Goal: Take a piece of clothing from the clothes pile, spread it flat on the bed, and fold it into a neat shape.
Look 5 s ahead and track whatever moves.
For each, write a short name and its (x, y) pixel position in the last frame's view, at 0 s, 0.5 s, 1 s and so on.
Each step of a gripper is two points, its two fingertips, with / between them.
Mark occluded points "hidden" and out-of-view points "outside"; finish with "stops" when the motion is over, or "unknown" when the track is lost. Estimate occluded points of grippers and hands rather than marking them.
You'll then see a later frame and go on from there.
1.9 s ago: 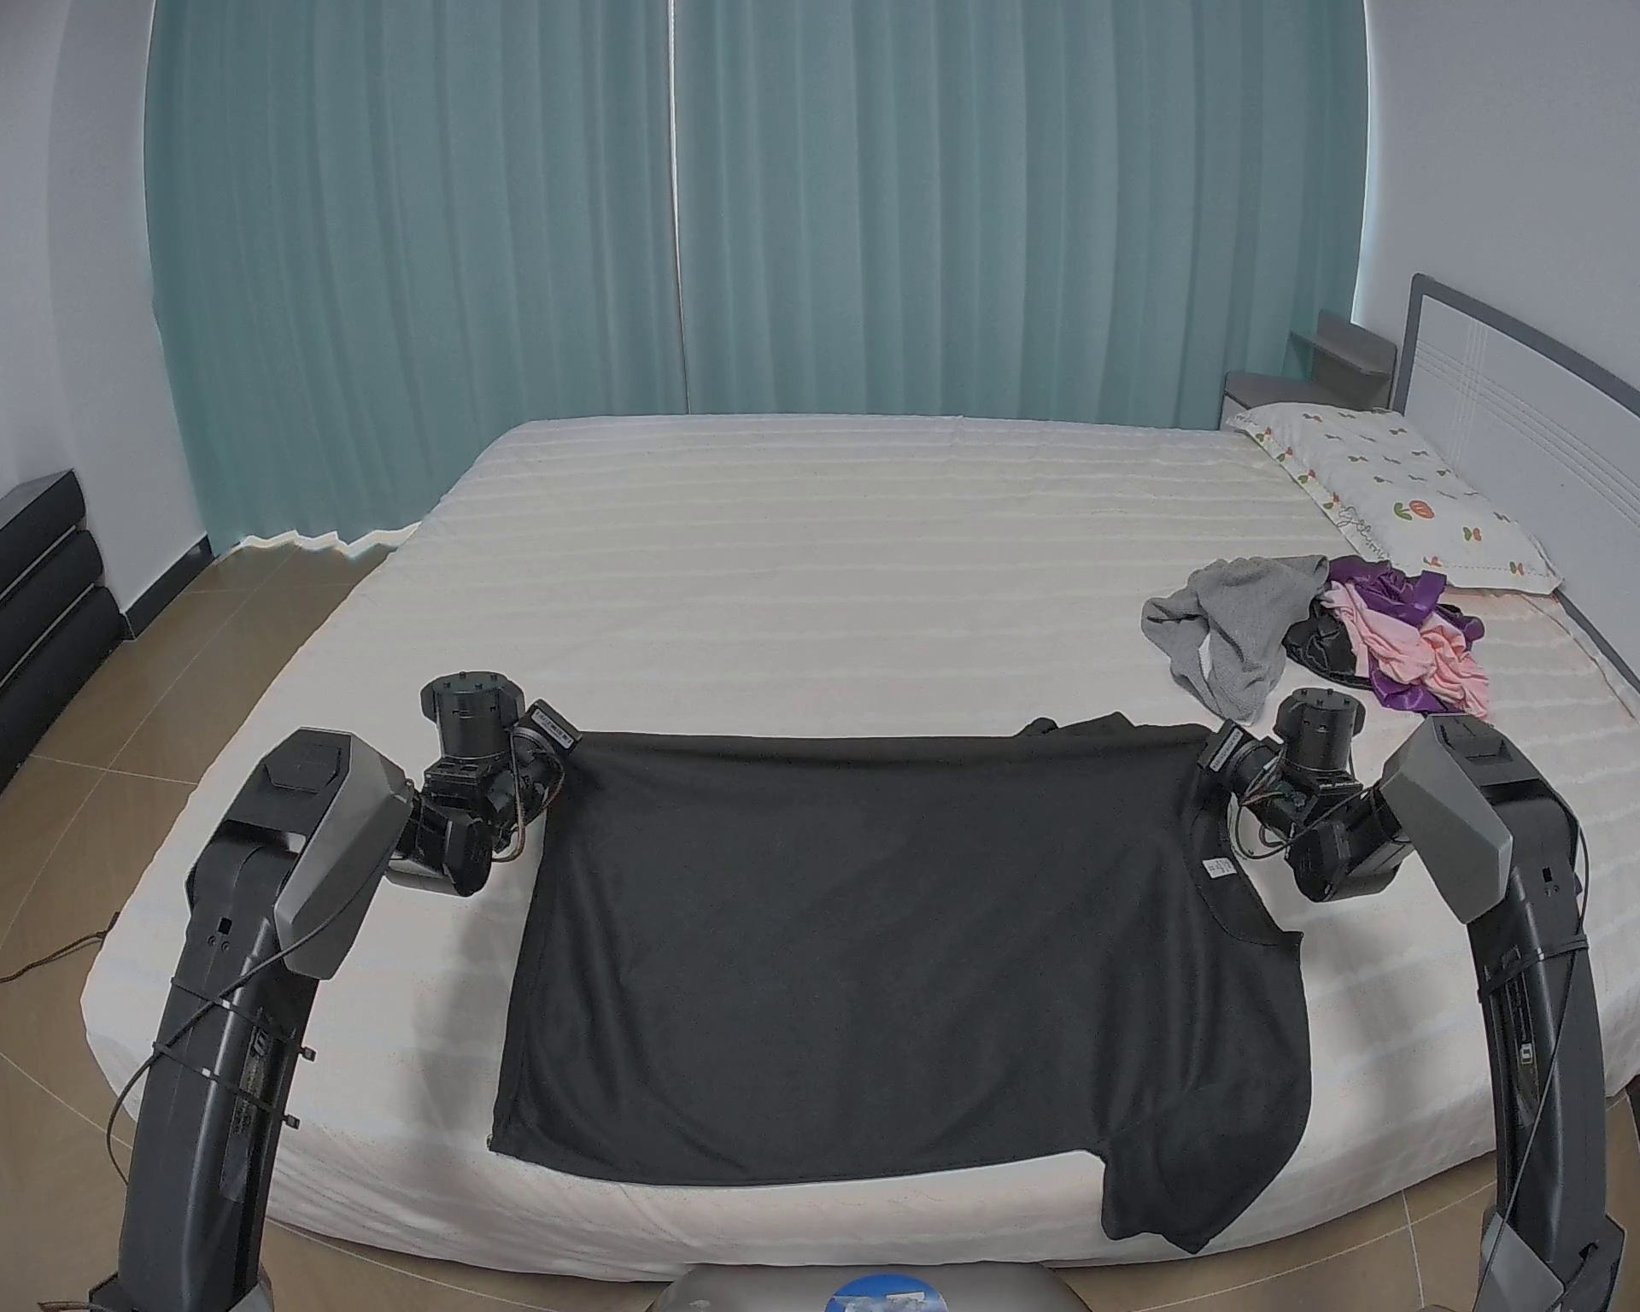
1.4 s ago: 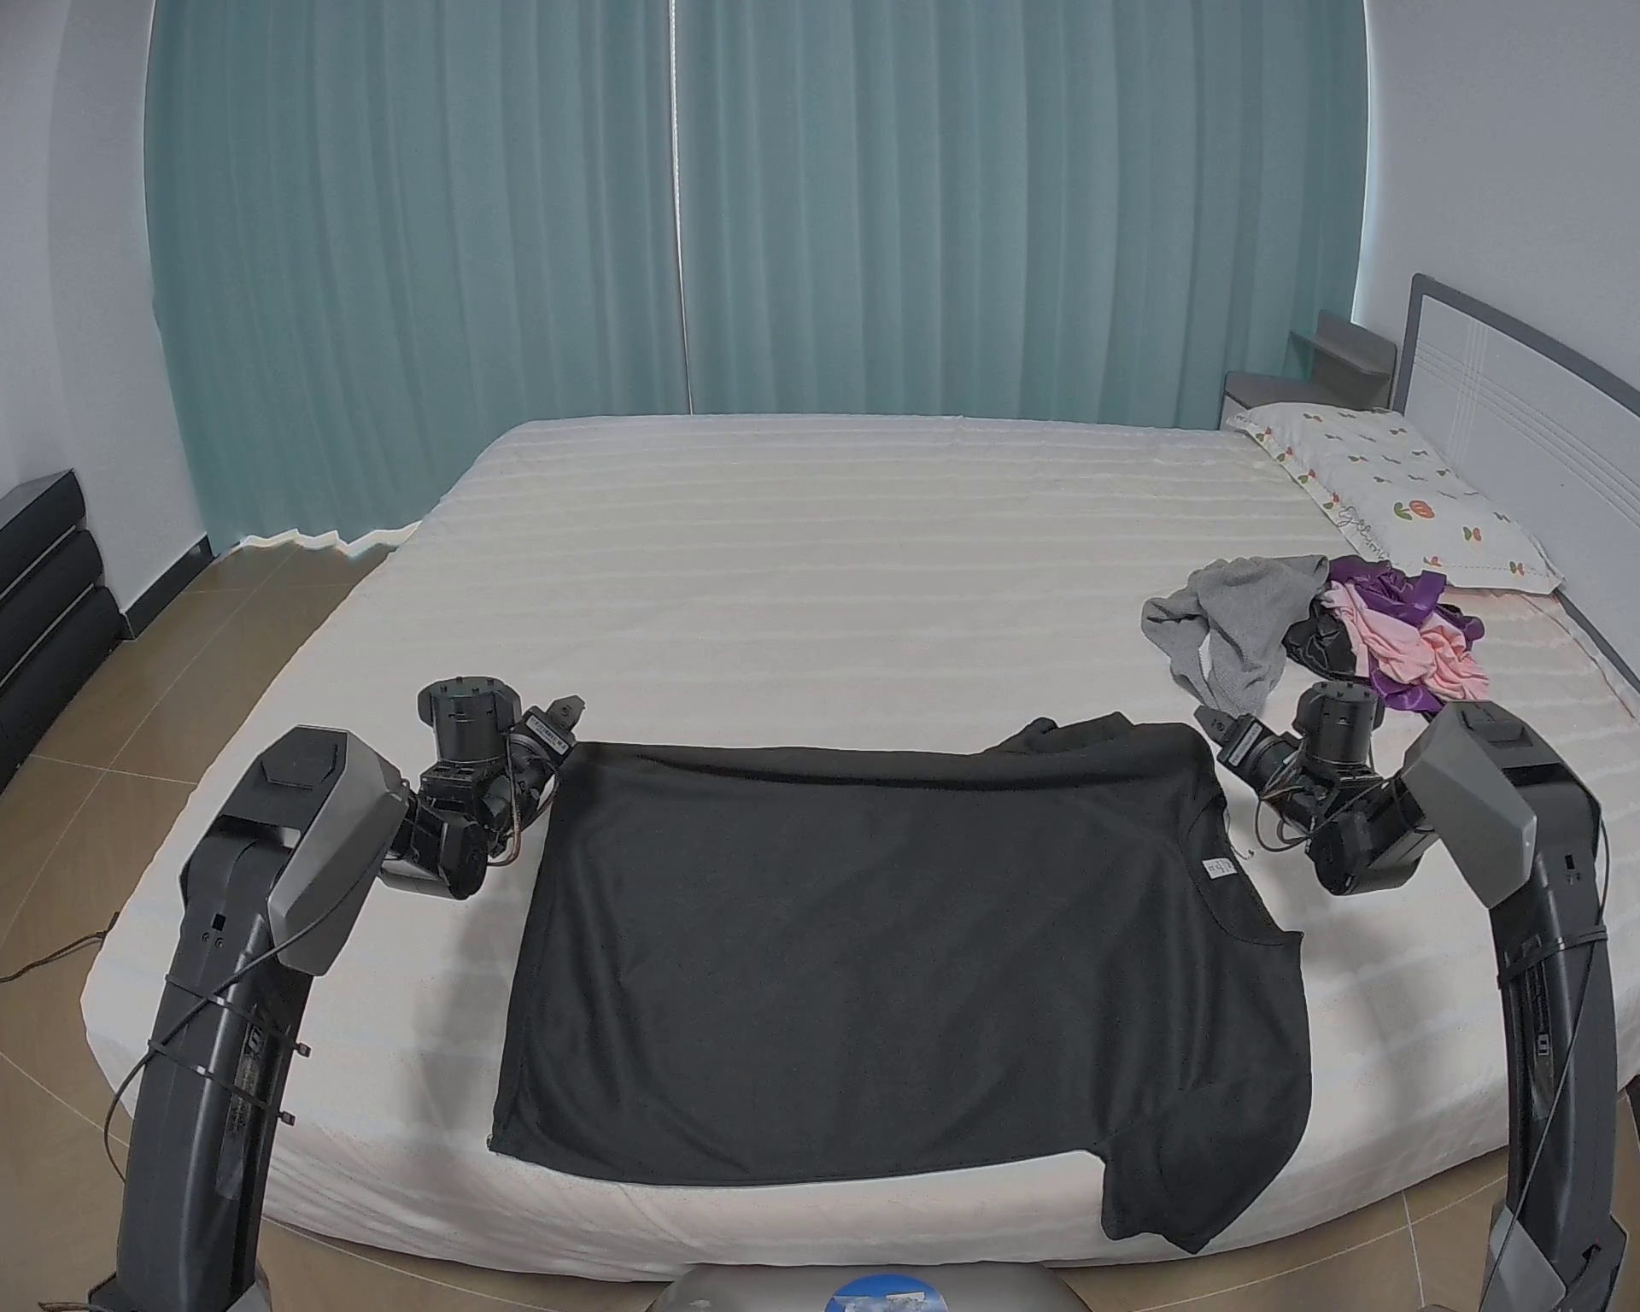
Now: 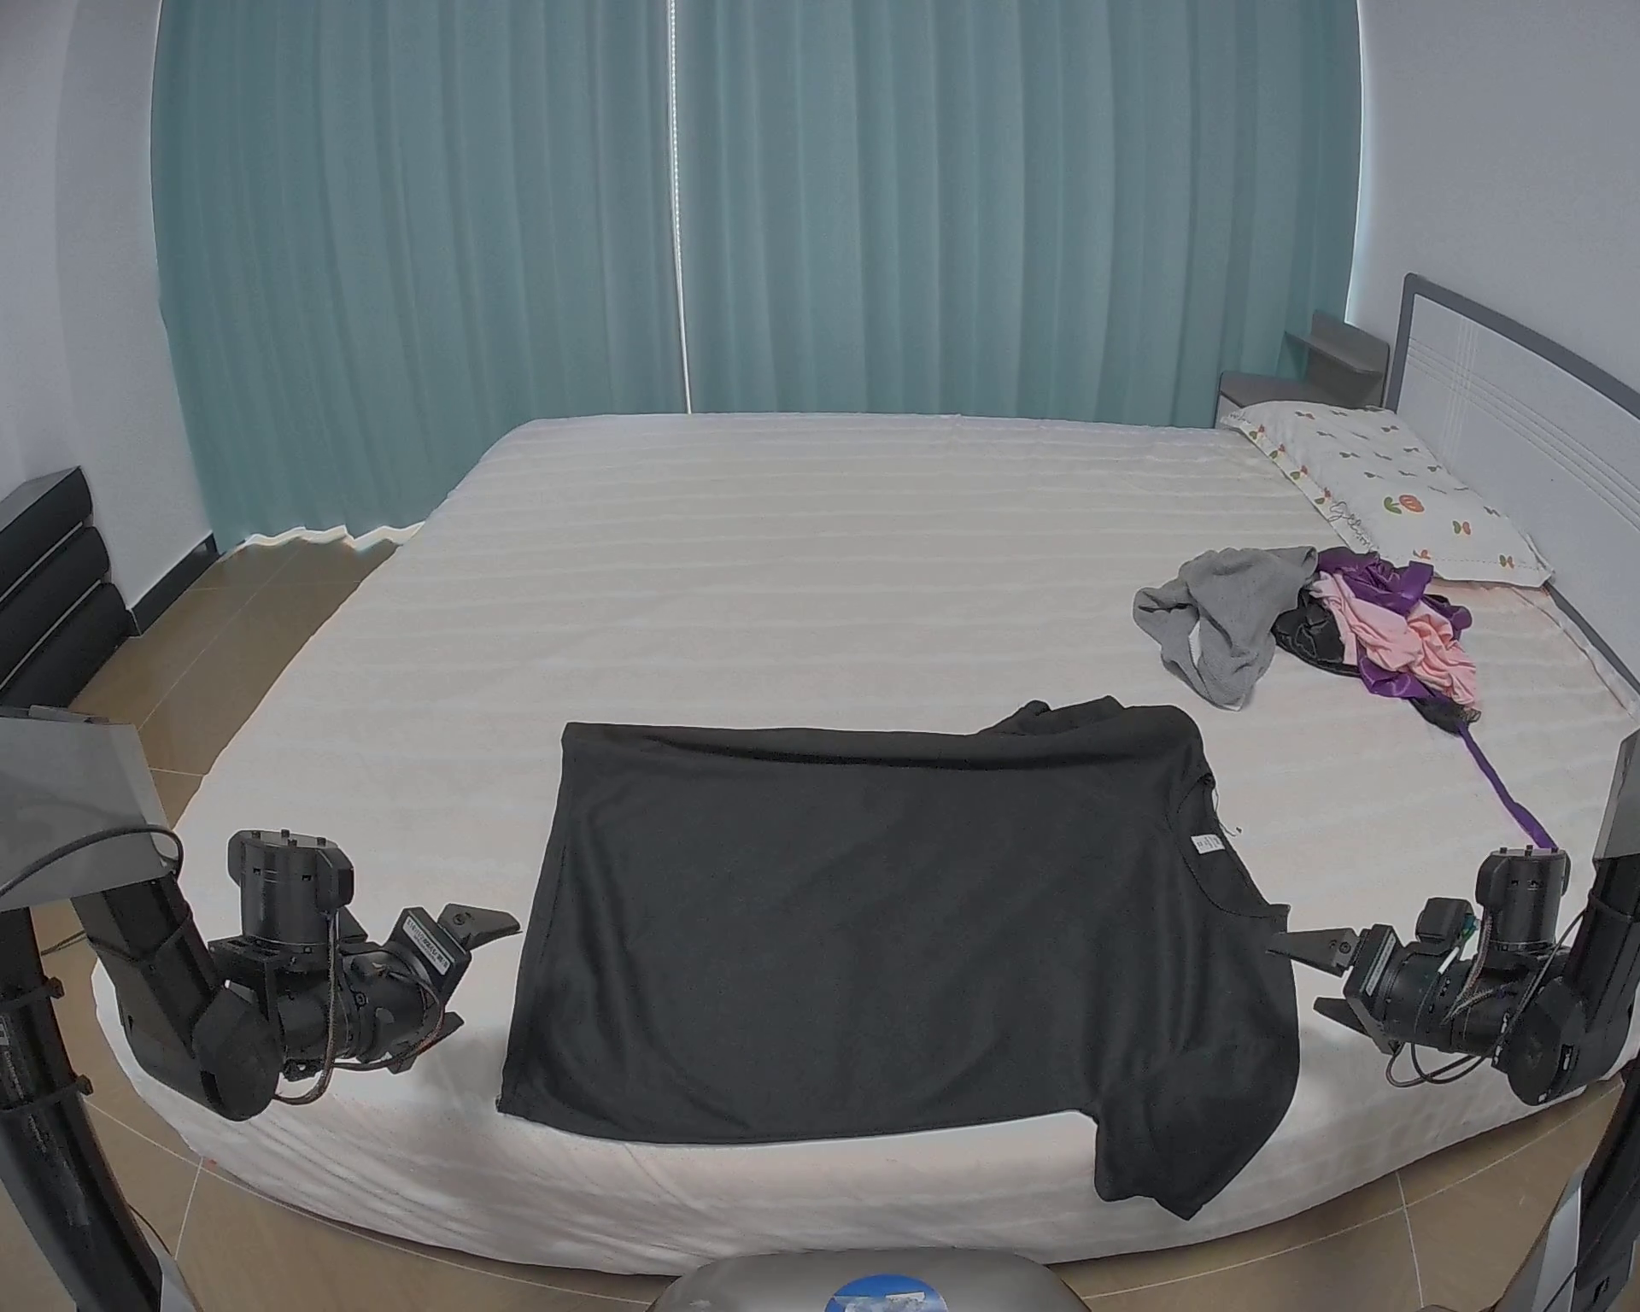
black t-shirt: (907, 933) (910, 912) (888, 917) (866, 922) (853, 925) stops
robot's left gripper: (458, 1017)/(513, 927) (460, 1017)/(513, 924) (452, 1039)/(516, 958) (417, 1090)/(495, 1031) (438, 1078)/(473, 1054) (432, 1091)/(437, 1089) stops
robot's right gripper: (1273, 947)/(1318, 1005) (1270, 958)/(1316, 1014) (1266, 965)/(1312, 1020) (1262, 977)/(1308, 1031) (1260, 981)/(1306, 1034) (1263, 977)/(1309, 1029) (1257, 989)/(1303, 1041) (1217, 992)/(1273, 1039) (1192, 967)/(1239, 1003) (1220, 931)/(1223, 934) (1214, 890)/(1218, 892)

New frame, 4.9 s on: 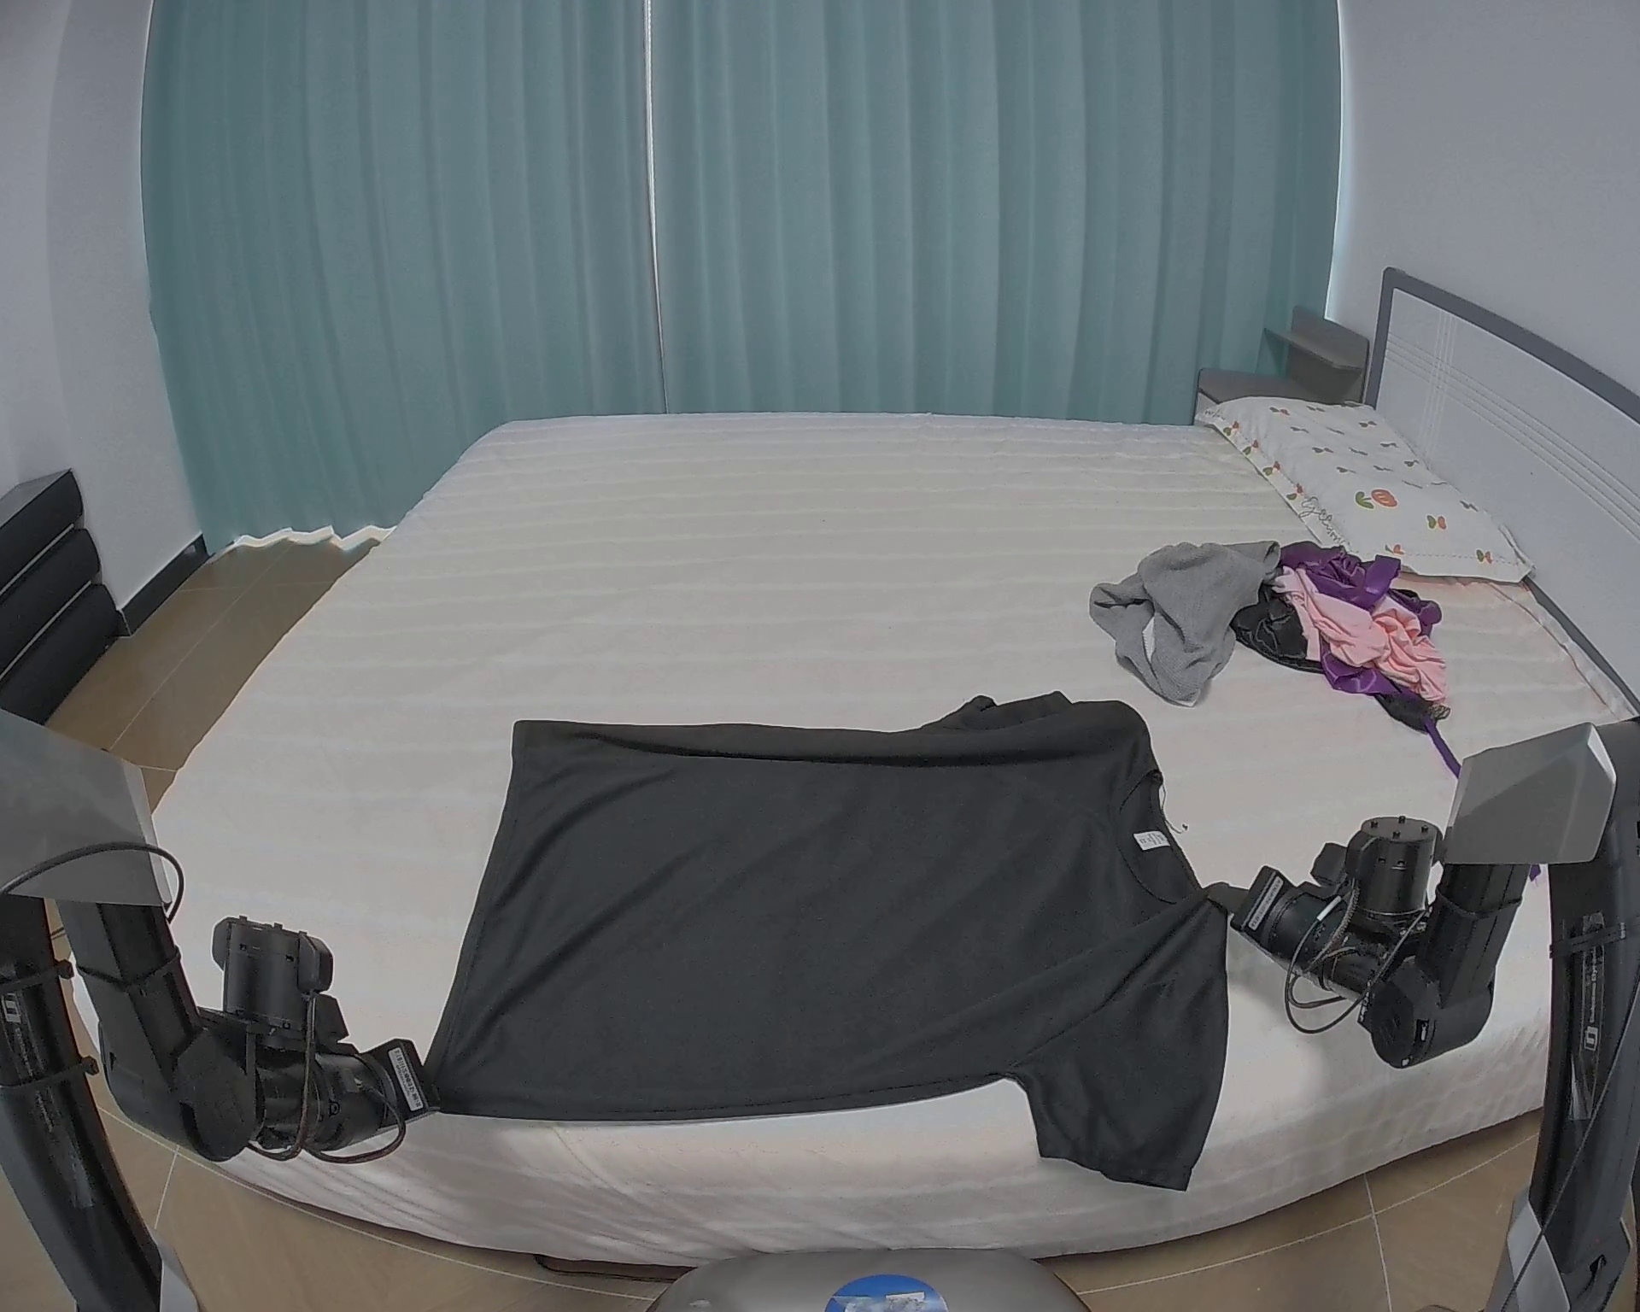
robot's right gripper: (1217, 896)/(1220, 899) (1205, 878)/(1208, 881) (1202, 868)/(1205, 871) (1187, 865)/(1242, 914) (1193, 970)/(1245, 1005) (1151, 1022)/(1209, 1048) (1143, 1006)/(1202, 1032) (1189, 1021)/(1193, 1023) (1227, 1055)/(1230, 1056) (1247, 1084)/(1250, 1086) (1257, 1125)/(1260, 1126)

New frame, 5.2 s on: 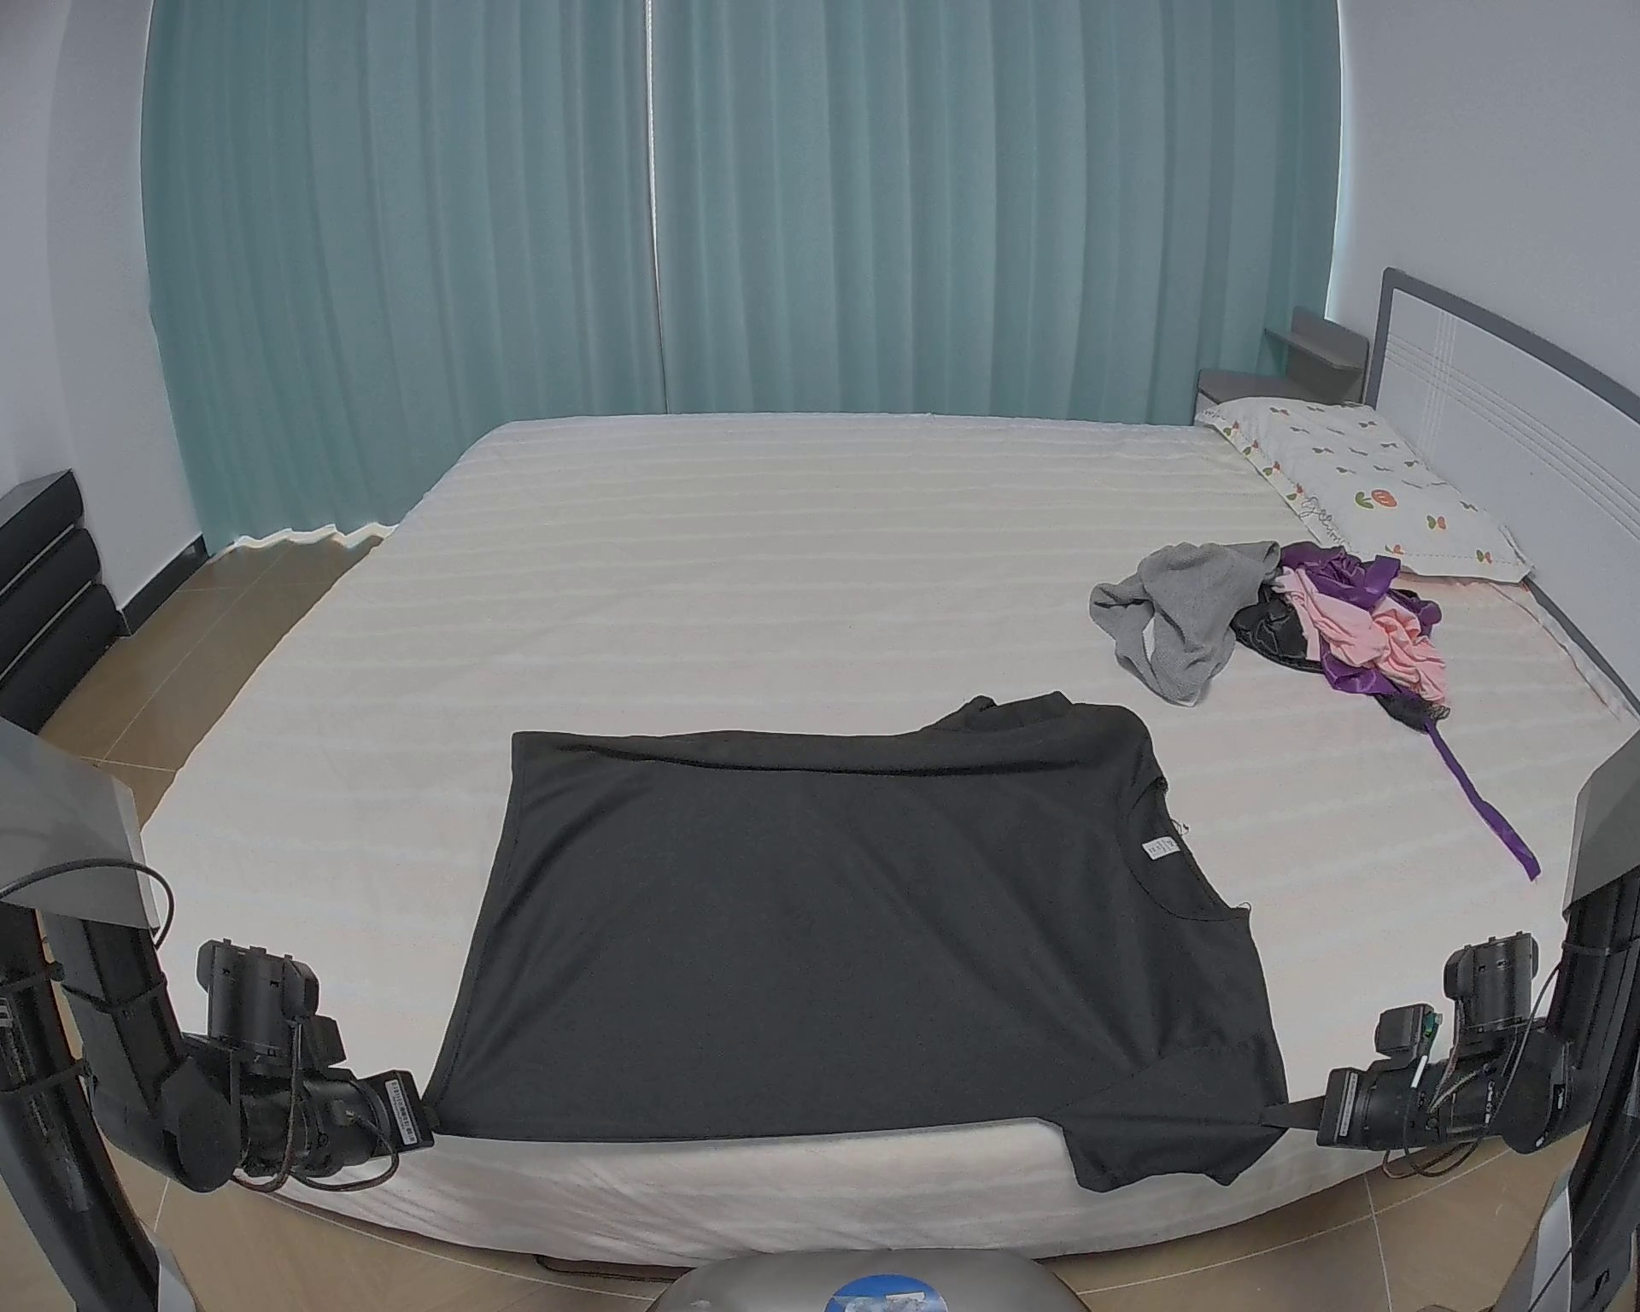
black t-shirt: (861, 940) (866, 956) (870, 972) (871, 990) (871, 1003) (873, 990) (875, 953) (874, 941) stops
robot's left gripper: (427, 1120)/(432, 1119) (425, 1149)/(431, 1148) (423, 1168)/(429, 1168) (416, 1196)/(422, 1197) (409, 1219)/(415, 1220) (406, 1182)/(412, 1183) (398, 1034)/(404, 1033) (397, 1001)/(402, 1000) (418, 984)/(423, 983) (438, 963)/(443, 962) (466, 968)/(471, 967)
robot's right gripper: (1266, 1122)/(1269, 1123) (1281, 1137)/(1284, 1137) (1295, 1157)/(1299, 1157) (1302, 1169)/(1306, 1168) (1311, 1194)/(1315, 1193) (1317, 1170)/(1321, 1169) (1322, 1075)/(1325, 1075) (1315, 1012)/(1318, 1013) (1300, 977)/(1303, 977) (1275, 956)/(1279, 956) (1247, 957)/(1251, 957)

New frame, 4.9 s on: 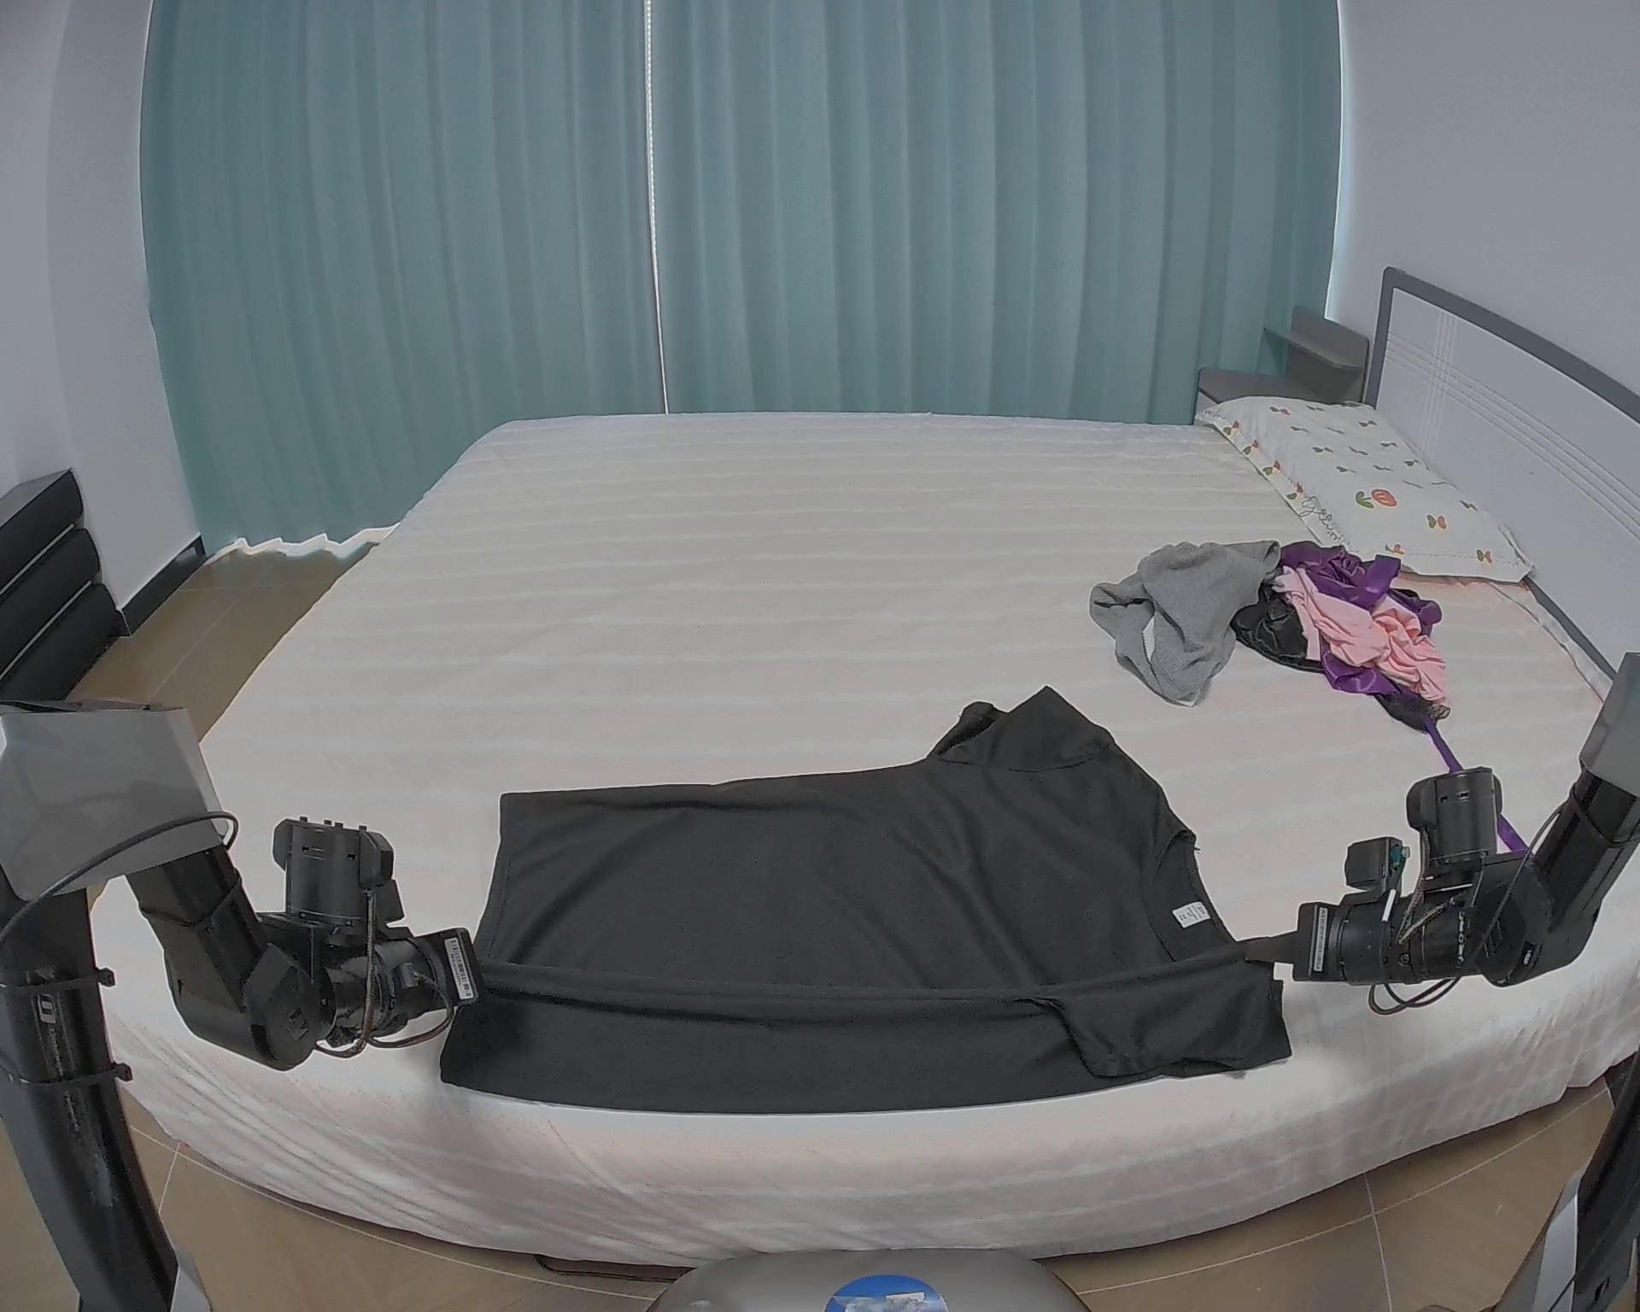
black t-shirt: (871, 935) (871, 935) (871, 935) (860, 935) (847, 942) (844, 960) (842, 977) stops
robot's left gripper: (461, 968)/(467, 966) (431, 982)/(517, 962) (419, 972)/(504, 922) (430, 1012)/(504, 945) (420, 1014)/(490, 942) (420, 993)/(485, 915) (429, 1007)/(501, 941) (416, 1024)/(494, 963) (435, 1011)/(510, 945) (414, 1016)/(482, 943) (410, 1014)/(475, 937)
robot's right gripper: (1250, 956)/(1254, 956) (1201, 945)/(1261, 965) (1216, 933)/(1279, 968) (1228, 929)/(1287, 969) (1221, 960)/(1277, 1006) (1209, 977)/(1268, 1020) (1208, 978)/(1267, 1021) (1209, 967)/(1267, 1009) (1203, 976)/(1261, 1017) (1194, 962)/(1251, 1001) (1157, 984)/(1214, 1009)

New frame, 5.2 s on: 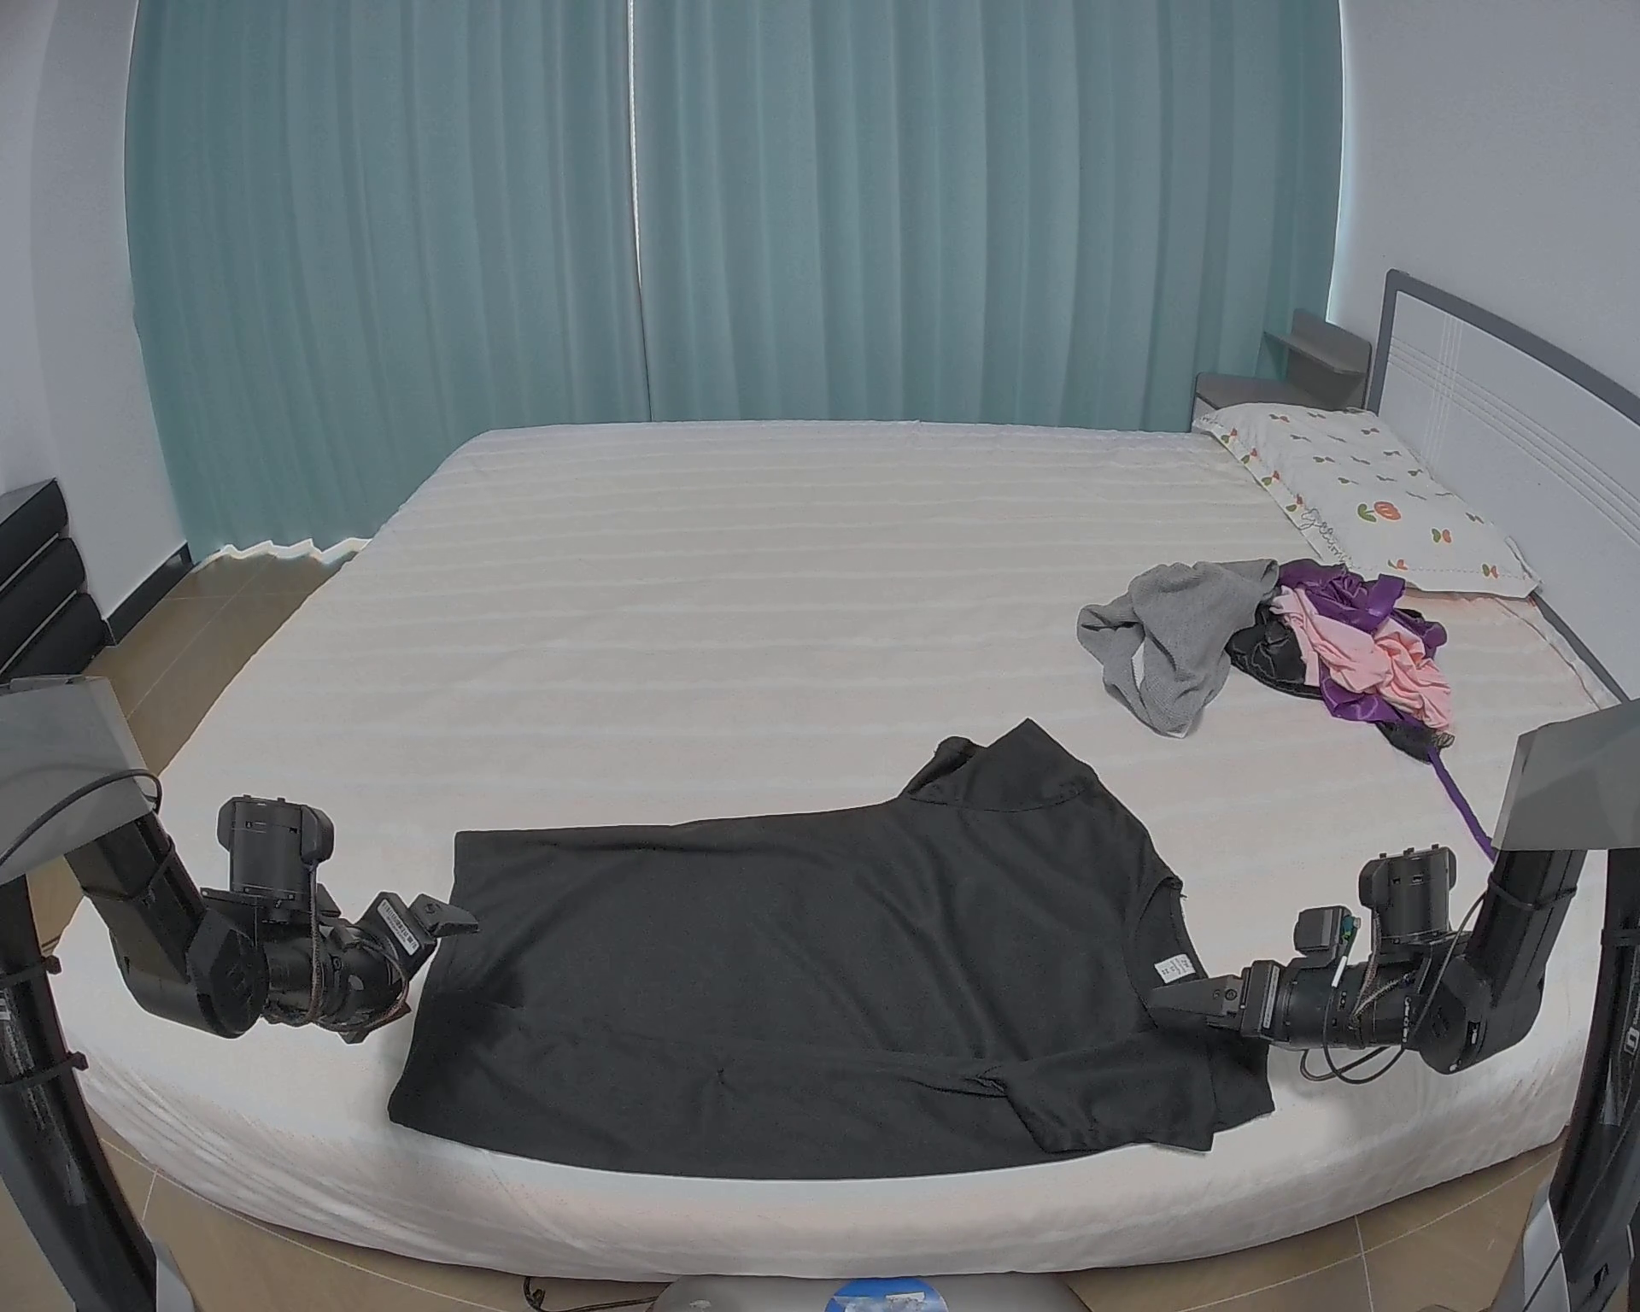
robot's left gripper: (406, 1006)/(471, 928) (404, 1002)/(468, 923) (403, 1004)/(468, 926) (402, 1004)/(469, 928) (402, 997)/(468, 920) (424, 984)/(493, 927) (438, 978)/(508, 957) (445, 989)/(515, 972) (463, 981)/(495, 973) (455, 983)/(460, 982) (443, 978)/(448, 977)
robot's right gripper: (1153, 1001)/(1211, 1021) (1150, 1027)/(1202, 1035) (1187, 1021)/(1190, 1022) (1203, 972)/(1206, 973) (1202, 950)/(1205, 951) (1195, 956)/(1198, 957) (1190, 964)/(1193, 966) (1187, 969)/(1190, 971) (1185, 970)/(1188, 971) (1186, 967)/(1189, 968) (1202, 950)/(1205, 951)

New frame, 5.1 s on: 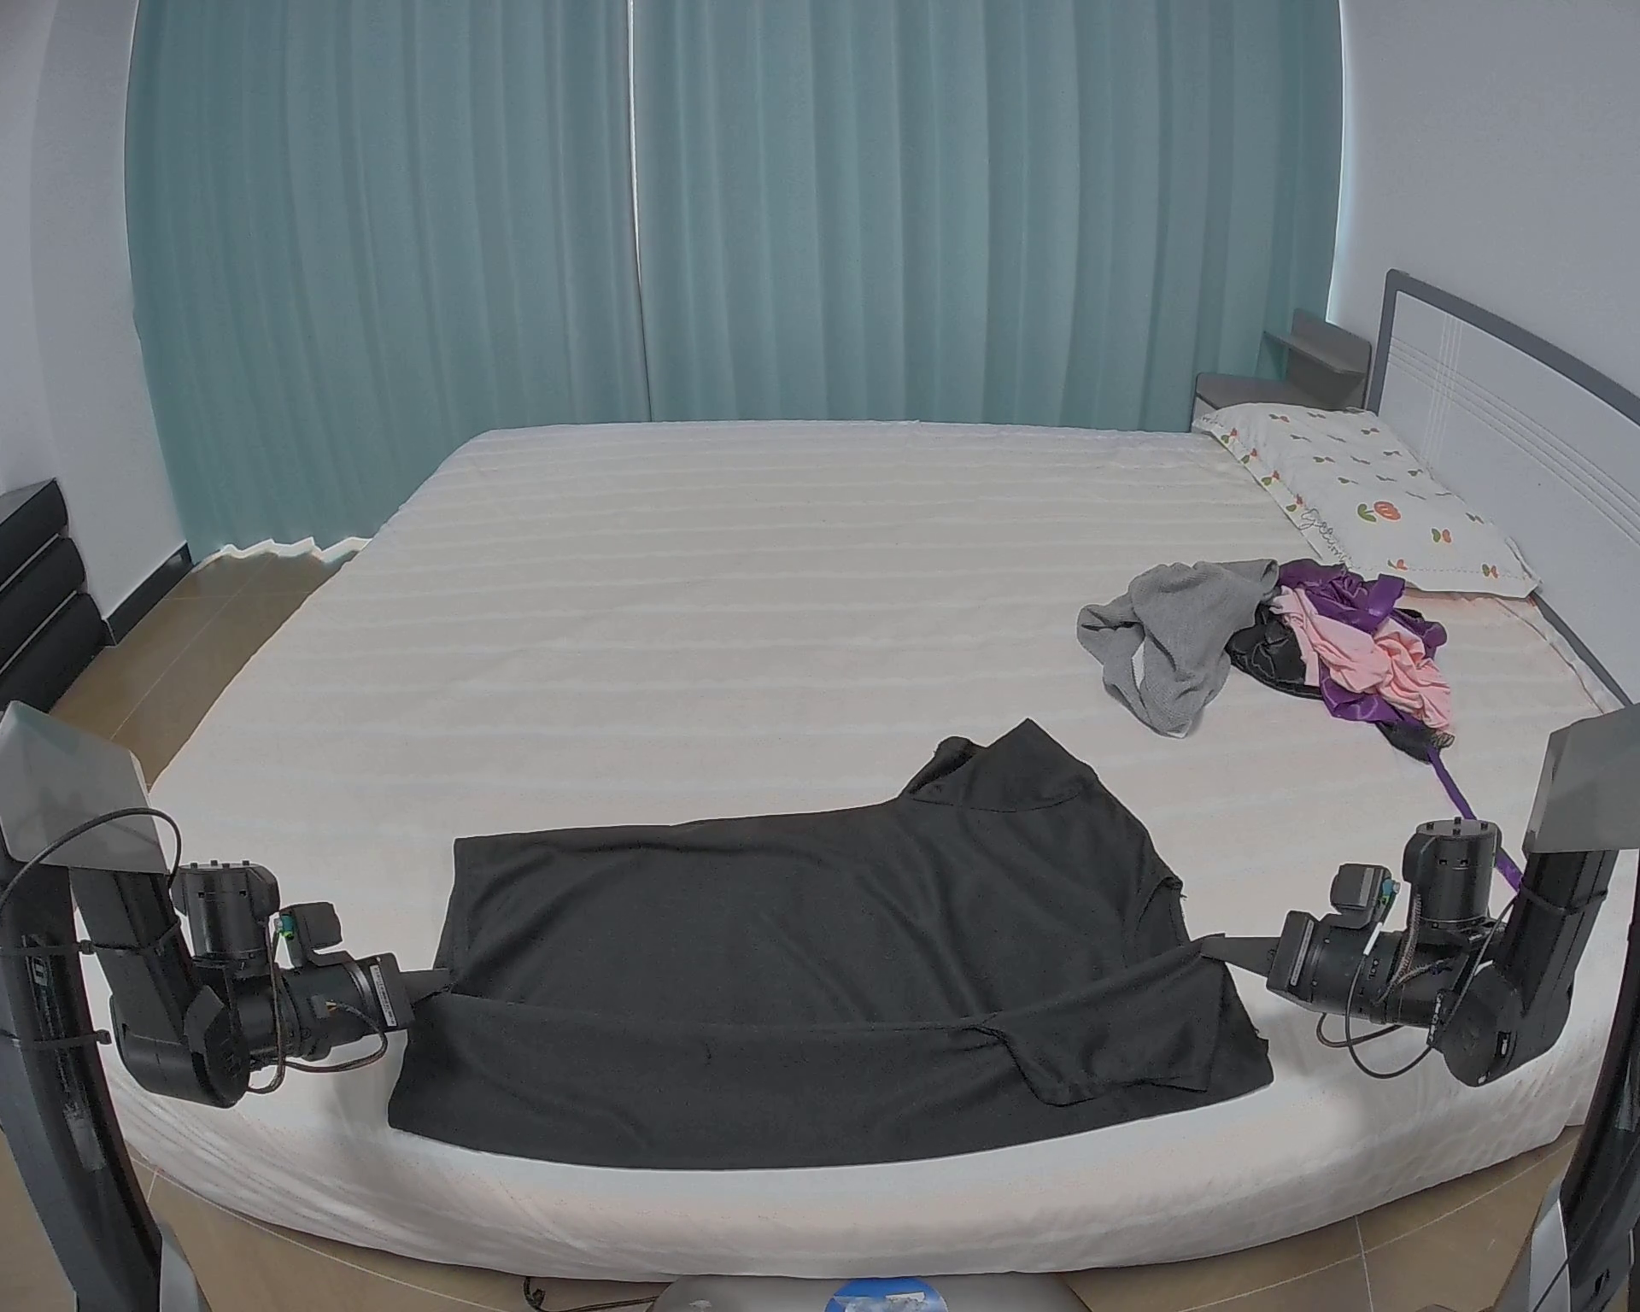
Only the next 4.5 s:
robot's left gripper: (441, 979)/(447, 977) (409, 985)/(415, 983) (395, 1012)/(401, 1011) (383, 1026)/(388, 1025) (386, 1042)/(391, 1041) (396, 1024)/(401, 1022) (427, 1012)/(432, 1010) (435, 1002)/(441, 999) (437, 999)/(442, 996) (425, 988)/(430, 985)
robot's right gripper: (1207, 950)/(1210, 951) (1232, 951)/(1235, 953) (1258, 978)/(1260, 979) (1280, 985)/(1282, 987) (1278, 1010)/(1281, 1011) (1260, 999)/(1263, 1000) (1226, 974)/(1229, 975) (1214, 954)/(1218, 955) stops

